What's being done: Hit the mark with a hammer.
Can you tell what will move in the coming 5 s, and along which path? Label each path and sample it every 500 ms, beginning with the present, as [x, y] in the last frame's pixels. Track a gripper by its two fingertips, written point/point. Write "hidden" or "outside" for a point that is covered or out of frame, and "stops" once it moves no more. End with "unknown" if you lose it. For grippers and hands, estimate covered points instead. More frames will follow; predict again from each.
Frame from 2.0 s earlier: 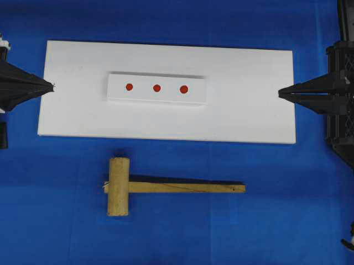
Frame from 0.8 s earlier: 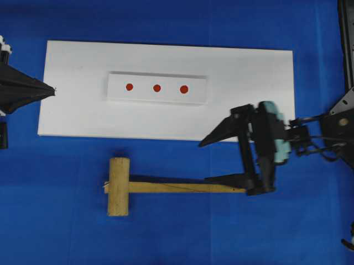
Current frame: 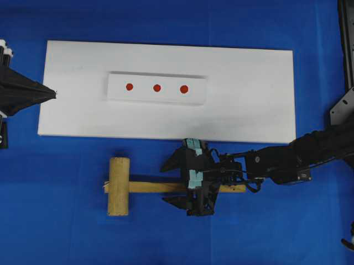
wooden hammer: [175, 187] [175, 188] [172, 190] [169, 180] [169, 135] [168, 109] [164, 89] [162, 78] [161, 79] stops
robot's left gripper: [54, 91]/[54, 94] [54, 91]/[53, 94] [51, 91]/[51, 94] [50, 90]/[49, 93] [50, 91]/[50, 94] [50, 91]/[50, 94] [50, 91]/[49, 94] [50, 91]/[50, 94] [51, 83]/[49, 97] [55, 65]/[49, 107] [85, 63]/[82, 103]
robot's right gripper: [162, 202]/[165, 168] [162, 192]/[163, 187] [156, 194]/[156, 188] [156, 181]/[156, 174] [150, 139]/[151, 133] [152, 108]/[153, 102] [153, 89]/[153, 82] [148, 78]/[147, 71] [147, 79]/[147, 72] [147, 80]/[147, 73] [147, 83]/[146, 76]

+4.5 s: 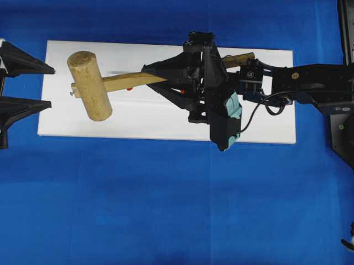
wooden hammer: [161, 80] [161, 81] [160, 82] [160, 84] [159, 85] [159, 86] [160, 86] [160, 86] stops
robot's left gripper: [55, 65]/[49, 106] [86, 63]/[84, 103] [109, 71]/[109, 109] [110, 81]/[110, 101] [110, 82]/[110, 101] [110, 82]/[110, 101] [110, 79]/[110, 104] [110, 81]/[110, 106] [110, 82]/[110, 107] [111, 82]/[110, 107] [111, 73]/[109, 118]
robot's right gripper: [147, 80]/[147, 73] [147, 83]/[146, 76] [147, 82]/[146, 75] [147, 82]/[146, 75] [148, 84]/[147, 76] [155, 104]/[150, 61] [160, 106]/[159, 59] [158, 107]/[159, 62] [159, 88]/[159, 83] stops

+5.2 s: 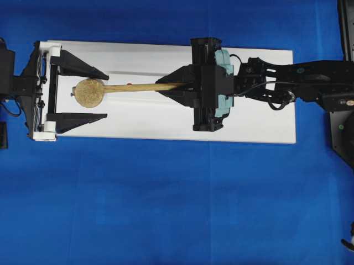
wooden hammer: [162, 88] [171, 91] [179, 93] [182, 93] [184, 91] [185, 84] [200, 76] [213, 83] [219, 81] [228, 78] [238, 83]
robot's left gripper: [110, 73]/[108, 117] [67, 69]/[65, 113] [45, 73]/[42, 116] stops
robot's right gripper: [159, 87]/[160, 84] [178, 94]/[178, 90] [185, 97]/[185, 93] [185, 72]/[186, 69] [183, 80]/[184, 77] [184, 94]/[185, 91] [204, 79]/[204, 75] [212, 88]/[213, 86] [212, 91]/[213, 88] [235, 82]/[235, 79] [240, 85]/[241, 82]

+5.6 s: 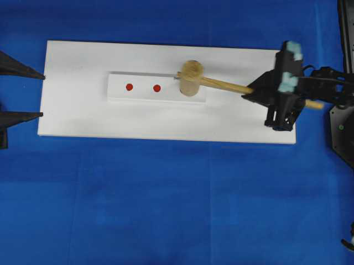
wooden hammer: [249, 88] [227, 84] [205, 80] [184, 77] [183, 78] [181, 82] [181, 82] [180, 84] [179, 86] [178, 87] [172, 90]
robot's left gripper: [45, 73]/[43, 116] [45, 73]/[43, 116] [45, 73]/[43, 116] [45, 71]/[43, 114] [68, 61]/[70, 104] [125, 60]/[129, 103] [135, 62]/[138, 101] [135, 71]/[137, 93] [135, 71]/[137, 93] [134, 72]/[136, 93] [126, 81]/[131, 87]
robot's right gripper: [246, 95]/[247, 92] [250, 80]/[250, 77] [217, 80]/[217, 77] [181, 83]/[181, 80] [180, 84]/[180, 80] [179, 87]/[180, 84] [179, 87]/[180, 84] [179, 89]/[180, 85] [176, 98]/[180, 75] [172, 107]/[178, 66] [170, 111]/[173, 68]

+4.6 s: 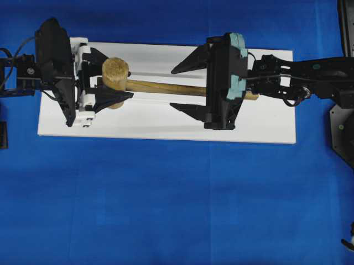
wooden hammer: [178, 88] [171, 91] [168, 95] [168, 99] [169, 100] [168, 99] [175, 99] [178, 106] [175, 139] [175, 160] [176, 176]
robot's left gripper: [133, 73]/[136, 93] [124, 86]/[130, 89] [122, 98]/[126, 99] [122, 101]/[126, 103] [123, 102]/[128, 105] [117, 102]/[130, 108] [83, 98]/[93, 106] [64, 95]/[71, 106] [68, 83]/[69, 116] [68, 79]/[67, 116] [68, 79]/[67, 116]
robot's right gripper: [170, 108]/[175, 66] [170, 111]/[173, 68] [170, 115]/[172, 73] [172, 100]/[172, 94] [172, 100]/[172, 94] [171, 99]/[171, 94] [174, 101]/[174, 95] [178, 101]/[178, 95] [177, 147]/[177, 141] [174, 167]/[174, 161] [174, 178]/[174, 173]

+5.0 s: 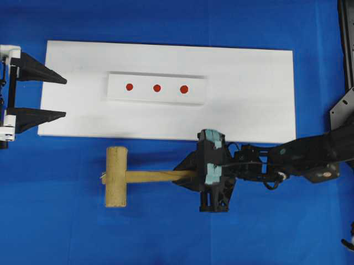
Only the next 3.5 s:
wooden hammer: [176, 176] [173, 182] [174, 184] [175, 185] stops
robot's left gripper: [68, 79]/[67, 116] [67, 75]/[67, 111] [67, 75]/[67, 111] [67, 75]/[67, 111] [64, 73]/[65, 110] [57, 70]/[56, 107] [56, 72]/[56, 109] [49, 70]/[48, 109]
robot's right gripper: [174, 178]/[174, 173] [172, 185]/[172, 180] [175, 188]/[175, 184] [177, 190]/[178, 181] [172, 200]/[175, 165] [178, 190]/[175, 150] [185, 125]/[188, 86] [219, 103]/[223, 63]

